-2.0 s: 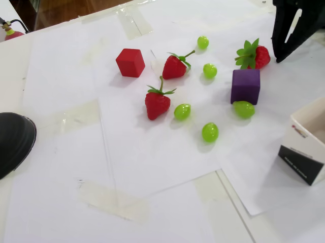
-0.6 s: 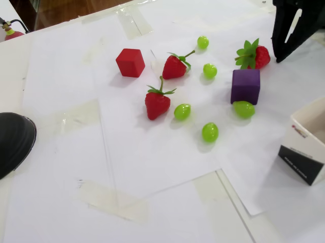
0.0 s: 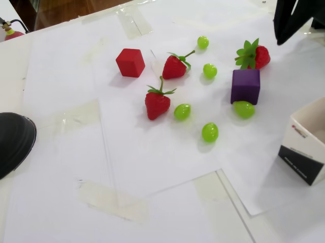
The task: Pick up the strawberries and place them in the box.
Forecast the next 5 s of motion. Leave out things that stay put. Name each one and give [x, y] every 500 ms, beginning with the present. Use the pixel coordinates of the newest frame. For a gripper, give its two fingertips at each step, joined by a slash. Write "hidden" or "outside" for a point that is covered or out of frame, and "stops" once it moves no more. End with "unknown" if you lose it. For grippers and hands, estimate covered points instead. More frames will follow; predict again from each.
red toy strawberry: [255, 56] [255, 56] [255, 56] [255, 56] [255, 56] [257, 58] [255, 62] [253, 62] [253, 62] [264, 58] [291, 39]
black robot gripper: [277, 40]/[279, 44] [268, 39]/[279, 48] [259, 38]/[279, 53] [250, 39]/[278, 59] [242, 50]/[270, 72] [251, 49]/[272, 74] [250, 53]/[269, 75] [239, 59]/[264, 80] [242, 61]/[261, 80] [251, 60]/[271, 76] [271, 48]/[301, 60]

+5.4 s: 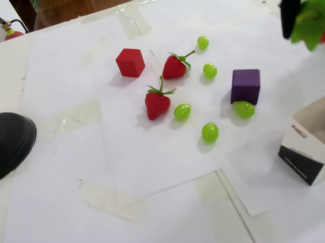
red toy strawberry: [313, 23] [323, 96] [319, 122] [317, 125] stops
black robot gripper: [286, 38]/[324, 47] [311, 92]/[324, 106] [295, 102]/[324, 123] [248, 54]/[324, 69] [166, 31]/[221, 58] [127, 64]/[165, 95] [120, 82]/[154, 111] [141, 86]/[169, 107] [146, 84]/[178, 106] [129, 85]/[169, 114] [123, 88]/[164, 120]

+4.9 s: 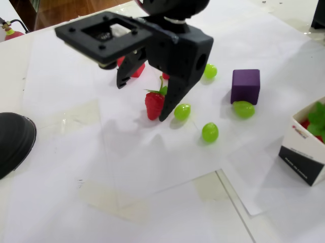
red toy strawberry: [158, 102] [158, 102] [160, 103] [165, 105] [196, 84] [218, 68] [218, 68] [218, 68] [217, 68] [219, 68] hidden
green grape: [182, 111] [185, 109] [187, 108] [187, 108] [207, 113] [231, 123] [247, 135] stops
green grape: [210, 71] [210, 71] [210, 71] [210, 71] [217, 66] [221, 62] hidden hidden hidden hidden [218, 62]
black robot gripper: [120, 88]/[161, 120] [134, 92]/[172, 118] [145, 96]/[177, 116] [153, 101]/[177, 116] [155, 94]/[184, 109] [162, 63]/[200, 79] [188, 31]/[230, 45] [201, 48]/[239, 62] [198, 60]/[235, 73] [203, 68]/[235, 77] [212, 72]/[237, 78]

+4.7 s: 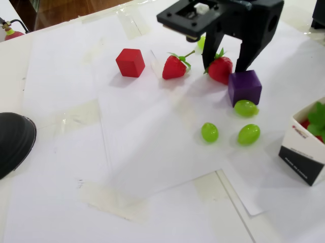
red toy strawberry: [176, 66] [176, 66] [176, 66] [176, 66] [176, 66] [176, 67] [176, 68] [193, 55] [241, 3] hidden hidden
black robot gripper: [207, 71]/[236, 78] [215, 73]/[237, 77] [209, 27]/[257, 44] [170, 30]/[211, 53] [155, 45]/[181, 68] [161, 57]/[181, 77] [167, 68]/[184, 85] [182, 57]/[203, 69] [219, 10]/[261, 15] outside [322, 102]/[324, 114]

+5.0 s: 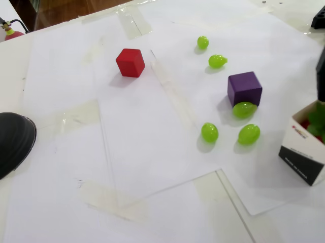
black robot gripper: [322, 102]/[324, 114] [300, 99]/[324, 116] [279, 95]/[324, 119] [297, 39]/[324, 58] outside outside outside [281, 43]/[283, 47] [277, 57]/[279, 62] [271, 57]/[273, 62] [267, 57]/[268, 62]

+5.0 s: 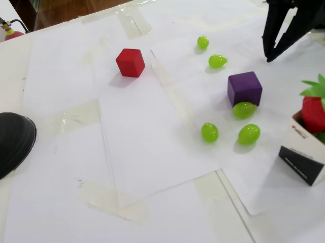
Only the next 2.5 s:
black robot gripper: [267, 57]/[268, 62] [266, 58]/[268, 62] [267, 58]/[269, 63] [269, 58]/[271, 63] [276, 61]/[278, 65] [277, 62]/[279, 66]

